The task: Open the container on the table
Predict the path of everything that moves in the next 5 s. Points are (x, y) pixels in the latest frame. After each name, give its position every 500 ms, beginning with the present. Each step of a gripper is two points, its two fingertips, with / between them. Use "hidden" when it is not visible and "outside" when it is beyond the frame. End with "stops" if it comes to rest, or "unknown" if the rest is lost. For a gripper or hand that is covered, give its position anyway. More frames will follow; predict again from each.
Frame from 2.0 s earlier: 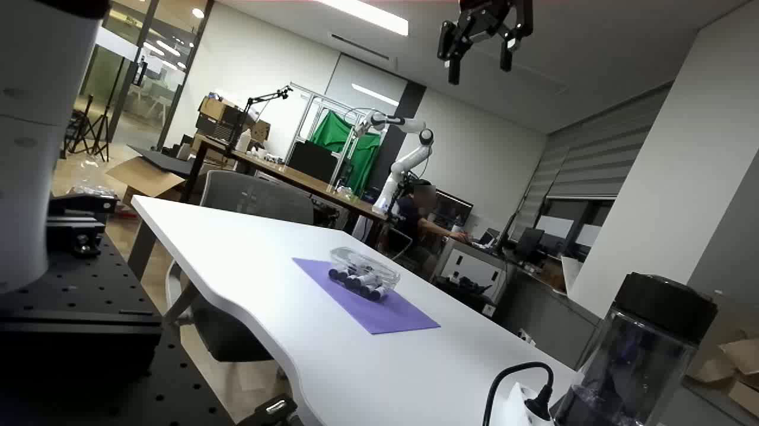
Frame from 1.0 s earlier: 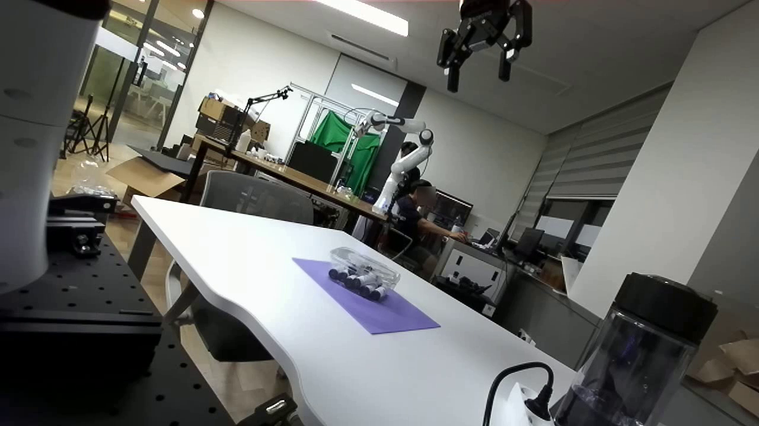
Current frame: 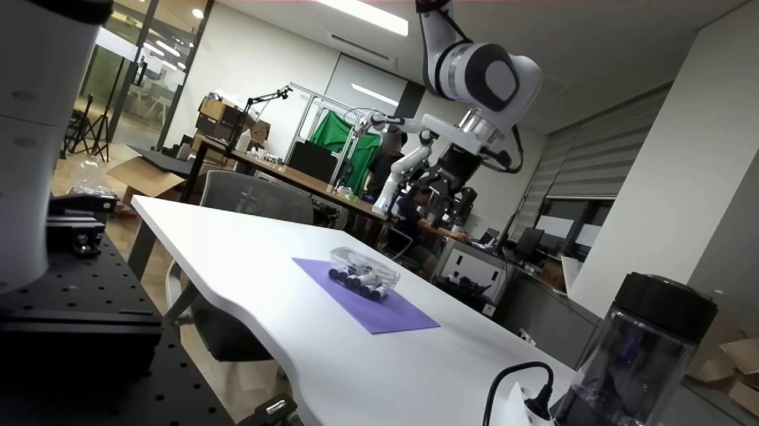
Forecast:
gripper: (433, 228)/(406, 206) (433, 226)/(405, 203) (433, 250)/(406, 223) (416, 281)/(391, 253) (399, 292)/(380, 262) (397, 290)/(382, 260) (394, 285)/(381, 255) (394, 279)/(384, 249) (413, 247)/(405, 219) (400, 238)/(395, 210) (420, 272)/(408, 247)

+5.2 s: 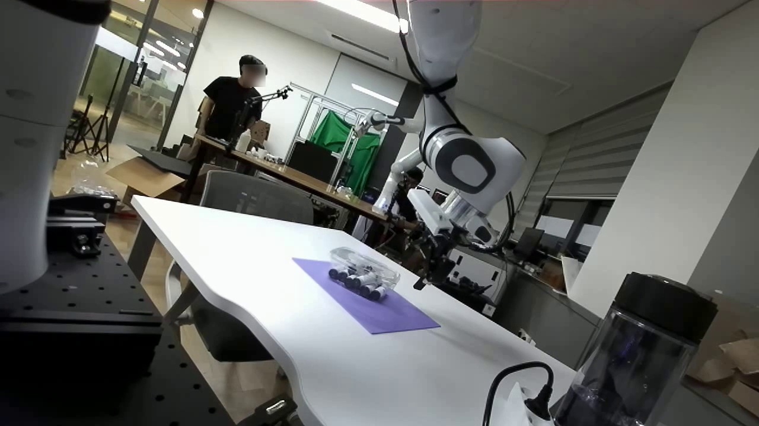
clear plastic lid: (365, 264) (365, 264) (365, 264) (368, 255) (370, 246) (373, 240) (379, 238) (371, 258) stops
gripper: (418, 286)/(405, 260) (399, 294)/(388, 267) (393, 286)/(383, 258) (393, 277)/(386, 249) (391, 260)/(390, 234) (385, 240)/(388, 215) (385, 228)/(389, 205) (406, 214)/(408, 190) (383, 219)/(382, 197) (362, 257)/(355, 233) (397, 257)/(373, 237)

